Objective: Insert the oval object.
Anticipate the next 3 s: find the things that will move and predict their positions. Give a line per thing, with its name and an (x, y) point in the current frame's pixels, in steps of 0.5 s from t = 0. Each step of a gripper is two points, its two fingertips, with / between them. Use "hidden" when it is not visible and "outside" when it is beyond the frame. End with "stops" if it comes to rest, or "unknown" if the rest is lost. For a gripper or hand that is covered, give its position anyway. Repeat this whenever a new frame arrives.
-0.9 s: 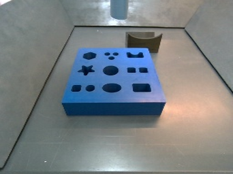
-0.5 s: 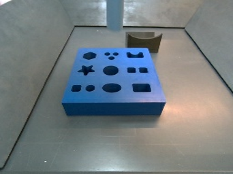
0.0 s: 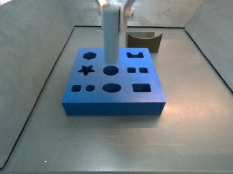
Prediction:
light blue oval peg: (111, 35) (109, 43) (109, 49) (108, 54) (109, 60) (111, 66) (112, 72)
robot gripper: (103, 29)/(122, 33) (102, 36)/(120, 43) (104, 42)/(117, 52) (106, 49)/(114, 62) (107, 55)/(114, 68) (109, 61)/(114, 73) (110, 67)/(115, 78)

